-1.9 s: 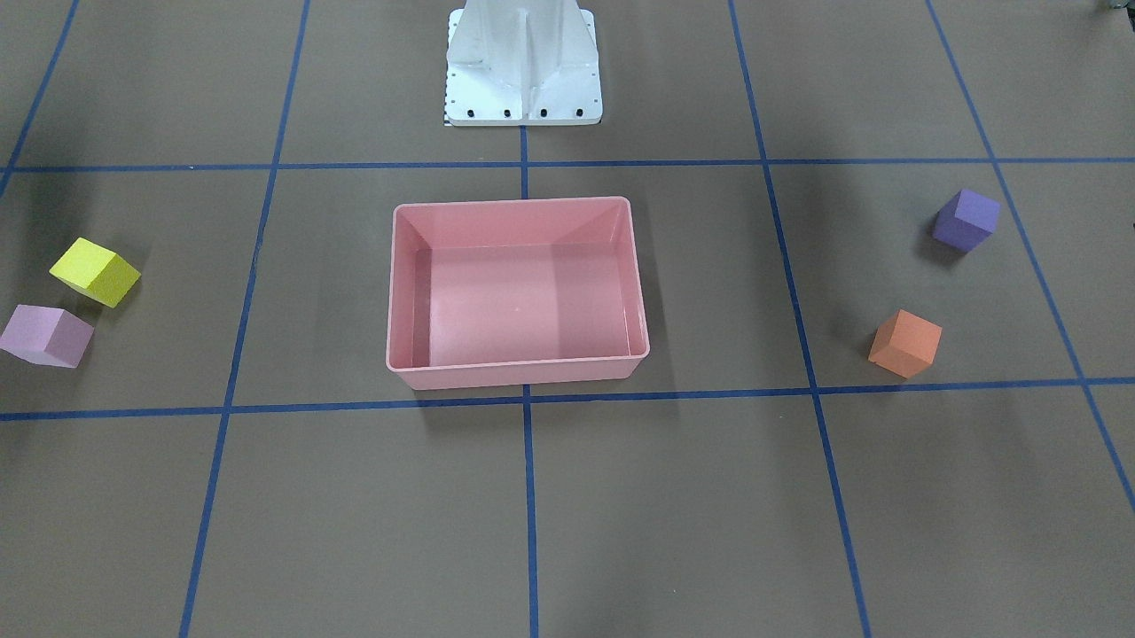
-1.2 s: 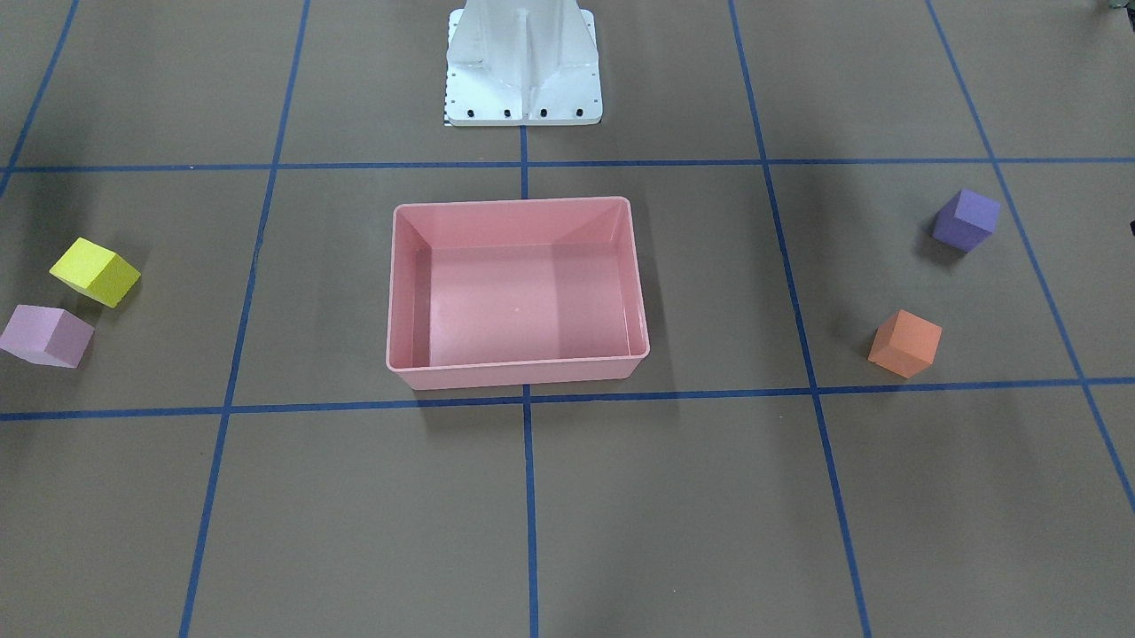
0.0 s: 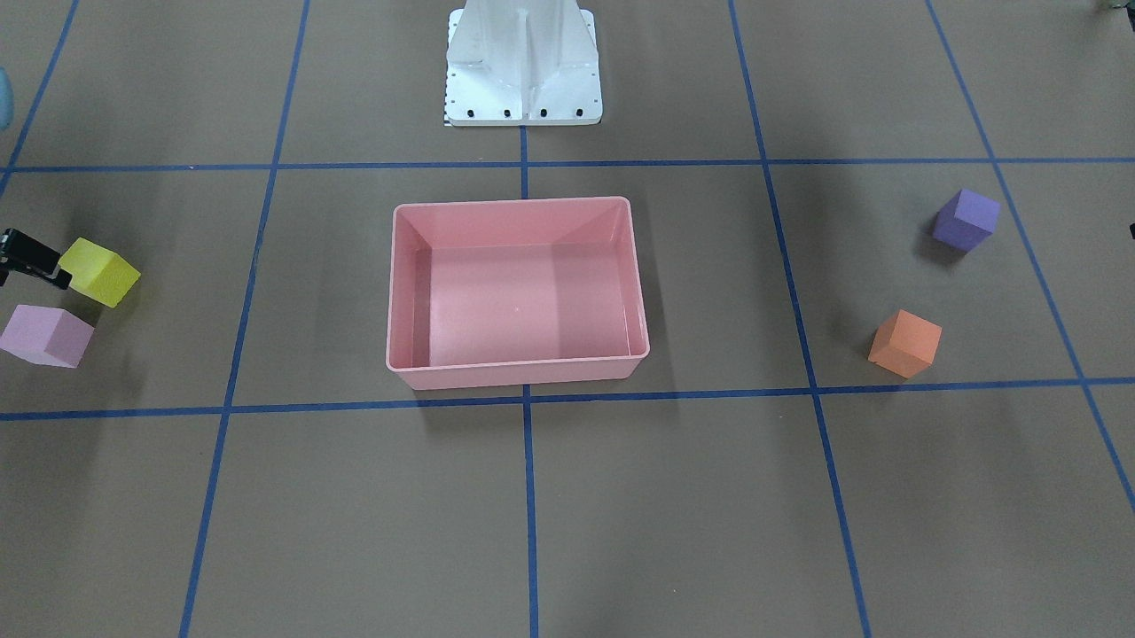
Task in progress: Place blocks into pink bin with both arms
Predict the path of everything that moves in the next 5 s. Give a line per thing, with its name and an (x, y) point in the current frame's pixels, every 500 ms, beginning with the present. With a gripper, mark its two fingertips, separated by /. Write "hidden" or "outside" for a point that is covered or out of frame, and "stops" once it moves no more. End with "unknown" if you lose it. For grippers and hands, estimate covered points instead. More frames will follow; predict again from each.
yellow block: (96, 273) (96, 273) (96, 273) (96, 273) (96, 273) (96, 273) (103, 274) (115, 275) (156, 273) (254, 263) (352, 253)
robot's left gripper: outside outside outside outside outside outside outside outside/(1109, 244) (1122, 242)/(1060, 228) (1073, 235)/(1016, 222) (1063, 235)/(1007, 221)
robot's right gripper: (66, 281)/(6, 278) (84, 275)/(29, 265) (100, 265)/(46, 255) (104, 259)/(51, 248) (109, 262)/(57, 249) (108, 265)/(56, 252) (117, 271)/(65, 257) (119, 271)/(81, 262) (159, 274)/(120, 270) (232, 283)/(194, 280) (367, 261)/(327, 258)

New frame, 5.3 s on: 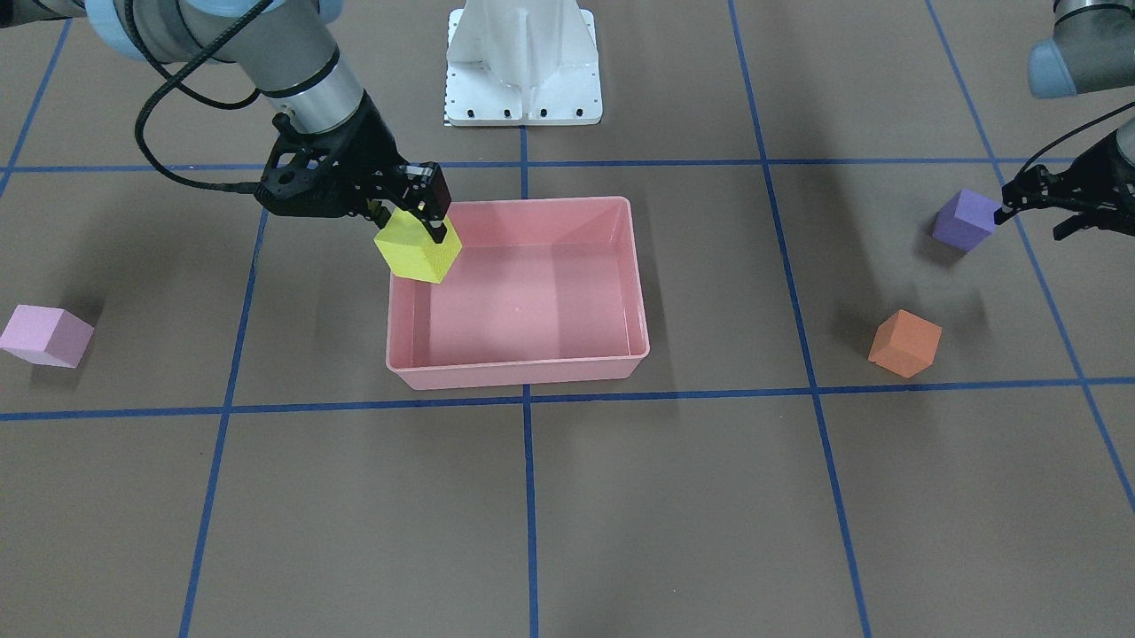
yellow block: (419, 246) (446, 260) (473, 273) (493, 284) stops
purple block: (967, 220) (967, 220) (967, 220) (967, 220) (952, 220) (862, 225) (768, 230) (661, 234) (582, 245) (561, 269) (540, 293)
robot's left gripper: (1054, 235)/(998, 221) (1020, 232)/(967, 217) (1004, 224)/(952, 207) (996, 226)/(946, 210) (979, 225)/(945, 217) (897, 229)/(869, 225) (780, 229)/(752, 228) (642, 230)/(607, 234) (602, 236)/(566, 240) (612, 235)/(551, 242) (614, 238)/(553, 245)
robot's right gripper: (438, 239)/(396, 237) (473, 229)/(433, 226) (488, 227)/(426, 222) (473, 234)/(409, 229) (374, 265)/(306, 264) (180, 299)/(106, 304) (35, 318)/outside outside outside (57, 327)/outside (76, 327)/(18, 322)

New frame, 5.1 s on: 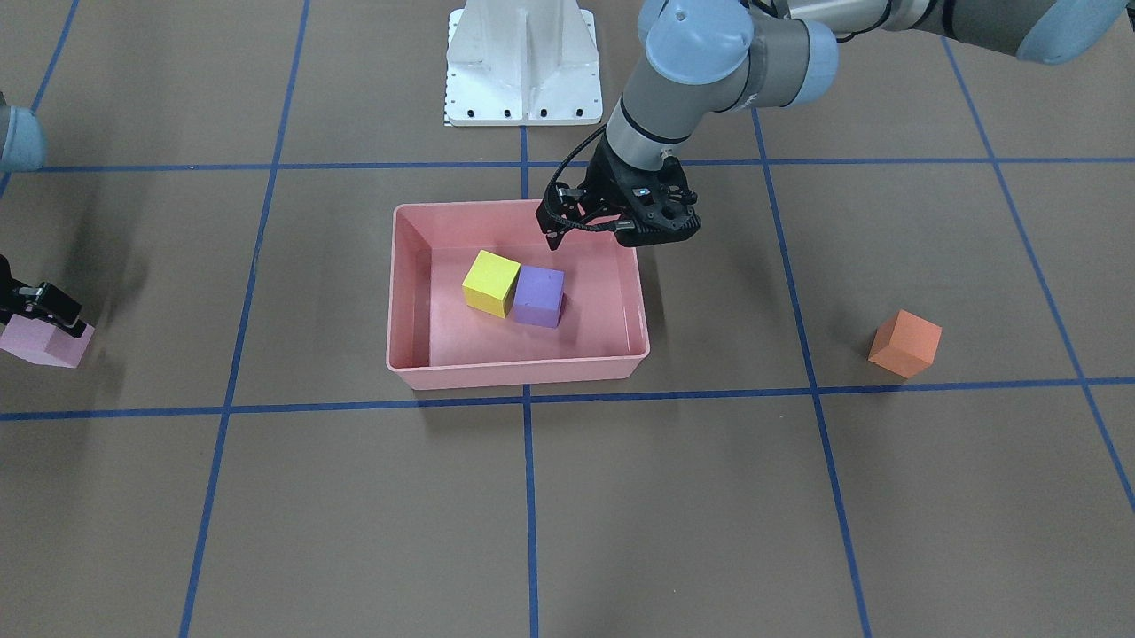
light pink block: (46, 337) (104, 337) (161, 337) (302, 316) (407, 300) (453, 302) (462, 315) (466, 320) stops
orange block: (904, 344) (904, 344) (904, 344) (904, 344) (904, 344) (904, 344) (904, 344) (904, 344) (904, 344) (900, 341) (881, 327)
robot's left gripper: (615, 238)/(554, 245) (625, 236)/(563, 240) (753, 241)/(691, 235) (890, 277)/(825, 269) (933, 305)/(867, 295) (939, 316)/(874, 302) (941, 337)/(877, 319) (941, 349)/(878, 326) (942, 358)/(880, 335) (940, 358)/(882, 337) (893, 334)/(856, 319)
robot's right gripper: (79, 328)/(22, 322) (74, 335)/(34, 332) (151, 337)/(109, 330) (385, 291)/(346, 283) (468, 285)/(429, 277) (473, 290)/(434, 281) (473, 295)/(426, 283) (476, 295)/(415, 281) (425, 289)/(363, 277) (370, 293)/(307, 281) (303, 310)/(237, 299)

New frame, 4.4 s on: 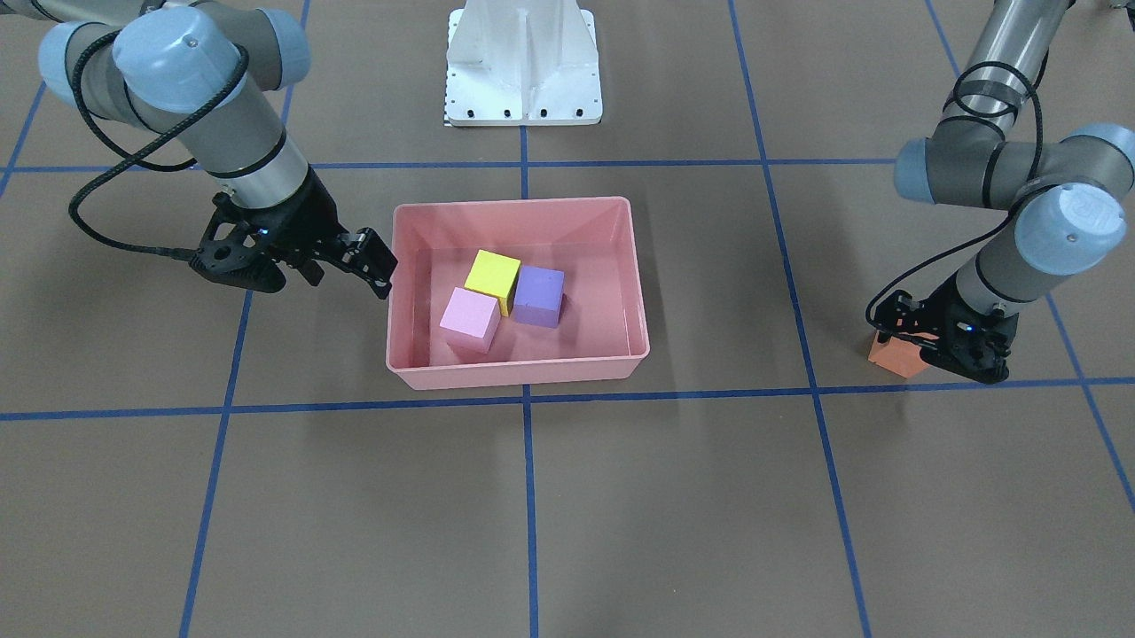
orange block: (904, 344) (885, 330) (820, 299) (699, 250) (642, 257) (589, 264) stops
robot's left gripper: (942, 359)/(881, 337) (909, 344)/(871, 329) (830, 299)/(792, 286) (685, 249)/(646, 240) (624, 236)/(570, 224) (673, 237)/(613, 226) (885, 243)/(825, 227) (1116, 246)/(1048, 231) outside/(1129, 233) outside/(1133, 230) outside/(1127, 220)
robot's right gripper: (384, 292)/(322, 280) (324, 305)/(260, 292) (213, 318)/(143, 310) (167, 307)/(97, 302) (167, 308)/(97, 303) (161, 308)/(91, 302) (61, 302)/outside outside outside outside outside

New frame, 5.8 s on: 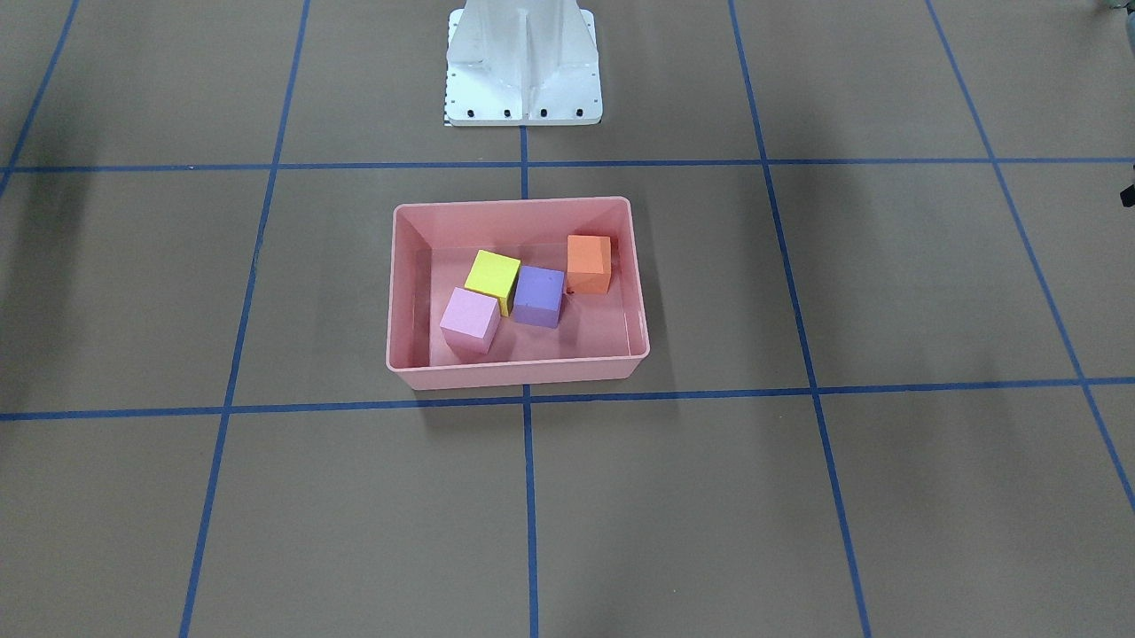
robot's left gripper: outside/(1126, 203) outside/(1127, 209) outside/(1126, 210) outside/(1127, 215) outside/(1128, 210) outside/(1132, 205) outside outside stops

